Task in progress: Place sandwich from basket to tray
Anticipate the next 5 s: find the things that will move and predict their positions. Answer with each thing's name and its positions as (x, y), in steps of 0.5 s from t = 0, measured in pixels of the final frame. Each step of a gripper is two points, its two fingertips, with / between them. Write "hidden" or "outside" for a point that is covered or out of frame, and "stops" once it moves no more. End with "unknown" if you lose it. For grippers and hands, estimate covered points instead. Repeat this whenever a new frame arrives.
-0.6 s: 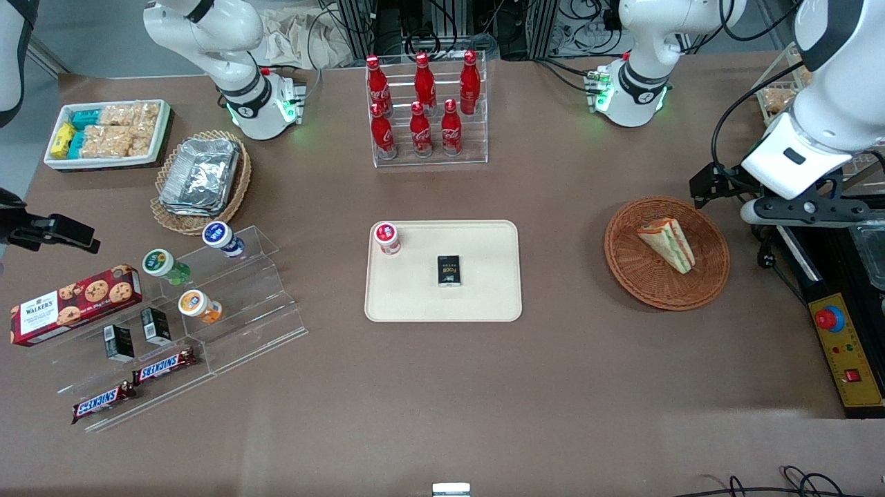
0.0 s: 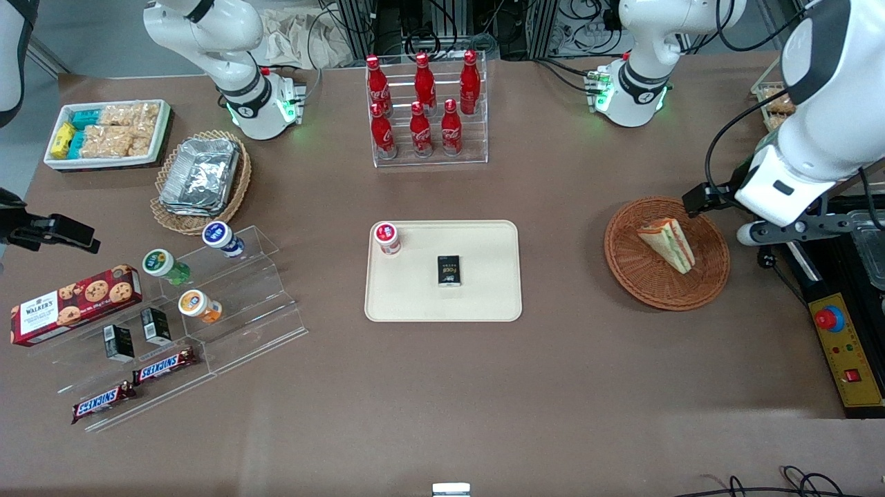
wrapped triangular sandwich: (668, 244) (668, 244) (668, 244) (668, 244) (668, 244) (670, 245) (678, 245) (685, 238) (612, 246) (531, 265) (512, 269)
gripper: (691, 213)/(745, 208) (691, 223)/(732, 206) (695, 232)/(727, 209) (679, 247)/(703, 221) (664, 250)/(686, 225) (661, 248)/(674, 234) (674, 244)/(681, 237) (695, 231)/(703, 226) (601, 222)/(611, 221) (518, 247)/(527, 246) (497, 260)/(506, 260)

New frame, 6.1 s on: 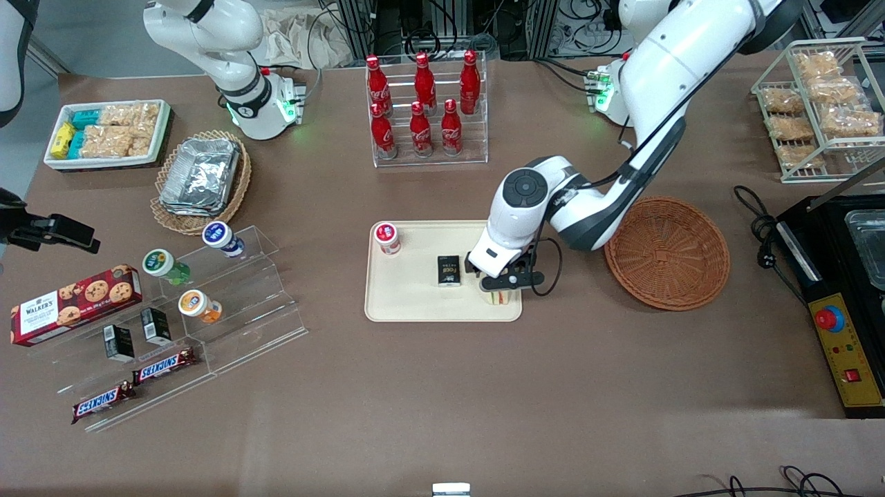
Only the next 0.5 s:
gripper: (478, 273)/(515, 269) (534, 262)/(576, 244)

